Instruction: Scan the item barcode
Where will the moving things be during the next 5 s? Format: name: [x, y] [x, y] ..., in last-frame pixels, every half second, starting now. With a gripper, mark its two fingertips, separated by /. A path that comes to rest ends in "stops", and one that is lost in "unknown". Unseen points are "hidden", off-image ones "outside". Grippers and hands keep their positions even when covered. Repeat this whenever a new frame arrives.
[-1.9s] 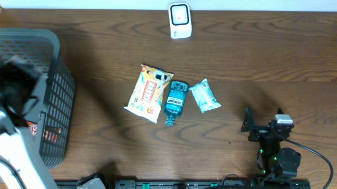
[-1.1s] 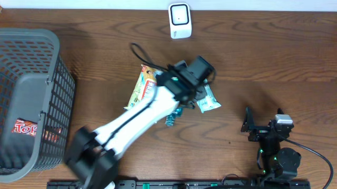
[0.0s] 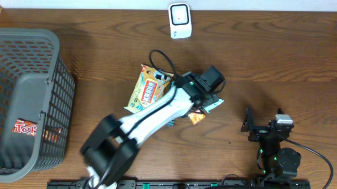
red Top chocolate bar: [36, 130] [36, 130] [36, 130] [36, 130] [35, 131] [28, 121] [34, 91] [66, 45] [180, 51] [220, 75] [226, 89]
robot's left gripper: [187, 105]/[210, 95] [74, 53]/[103, 33] outside/[3, 92] [26, 145]/[36, 119] [33, 144]/[42, 125] [36, 136]/[37, 135] outside [80, 48]/[81, 47] [194, 49]/[195, 49] [225, 78]/[226, 78] [217, 87]/[235, 83]

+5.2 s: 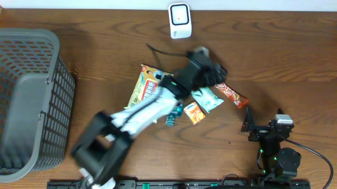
robot's left gripper: [205, 72]/[224, 68] [123, 43]/[145, 38] [44, 84]/[77, 77] outside/[10, 88] outside/[49, 35] [18, 96]/[68, 91] [38, 115]/[87, 122] [45, 115]/[92, 123] stops
robot's right gripper: [248, 108]/[277, 109] [248, 108]/[277, 109] [248, 108]/[277, 109] [248, 108]/[277, 109] [237, 110]/[257, 109] [225, 118]/[240, 114] [219, 108]/[237, 109] [191, 106]/[202, 116] [196, 115]/[206, 130] [197, 104]/[205, 117] [196, 109]/[196, 109]

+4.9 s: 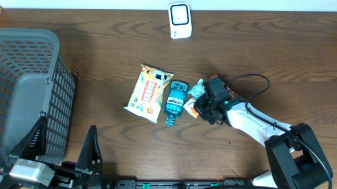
small orange tissue pack: [194, 108] [200, 117] [197, 121] [193, 127] [194, 123] [195, 120] [197, 109] [202, 67] [194, 28] [178, 2] [182, 10]
robot's left gripper: [46, 115]/[93, 123] [19, 126]/[68, 124] outside/[49, 106] [31, 114]/[84, 124] [59, 117]/[102, 127] [86, 102]/[118, 108] [99, 117]/[126, 120] [104, 140]/[129, 141] stops
robot's right gripper: [196, 109]/[197, 110] [204, 118]/[204, 118] [201, 122]/[201, 122] [197, 126]/[197, 126] [199, 134]/[199, 134] [199, 123]/[199, 123] [199, 115]/[199, 115] [208, 65]/[208, 65] [196, 30]/[196, 30] [182, 0]/[182, 0] [186, 10]/[186, 10]

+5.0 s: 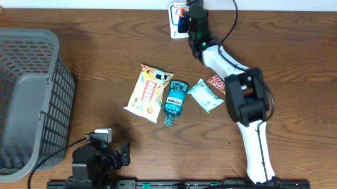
red Top chocolate bar: [227, 91] [227, 91] [227, 91] [227, 91] [227, 91] [227, 91] [227, 91] [220, 91] [197, 83] [183, 93] [183, 93]
robot's right gripper: [186, 10]/[186, 10] [310, 22]/[310, 23] outside outside [247, 56]/[270, 61] [216, 84]/[231, 73] [220, 92]/[228, 85] [214, 88]/[214, 88] [193, 84]/[193, 84] [181, 93]/[181, 93] [181, 93]/[181, 93]

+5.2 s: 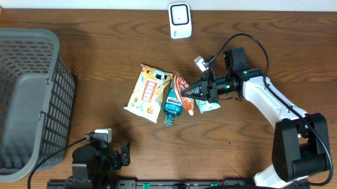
red Top chocolate bar: [183, 93] [190, 90] [191, 50] [187, 37] [194, 33] hidden hidden hidden [335, 91] stops
robot's right gripper: [181, 93]/[181, 93] [186, 88]/[186, 88] [189, 47]/[189, 47] [185, 27]/[185, 27] [196, 29]/[196, 29] [283, 42]/[283, 42] outside [332, 69]/outside [291, 33]/[320, 45] [221, 55]/[247, 59] [218, 79]/[240, 91]

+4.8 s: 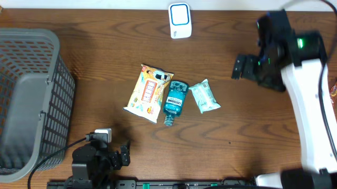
light teal wipes packet: [204, 96] [204, 96] [204, 96] [201, 94] [200, 102] [201, 114] [202, 124] [202, 123] [202, 123] [200, 123] [199, 122]
robot's right gripper: [235, 74]/[265, 84] [203, 95]/[217, 109] [208, 98]/[220, 115] [207, 96]/[212, 103] [207, 101]/[208, 101] [209, 100]/[209, 100] [209, 106]/[213, 102] [207, 118]/[217, 118] [211, 123]/[227, 129] [209, 126]/[212, 127] [203, 119]/[203, 119]

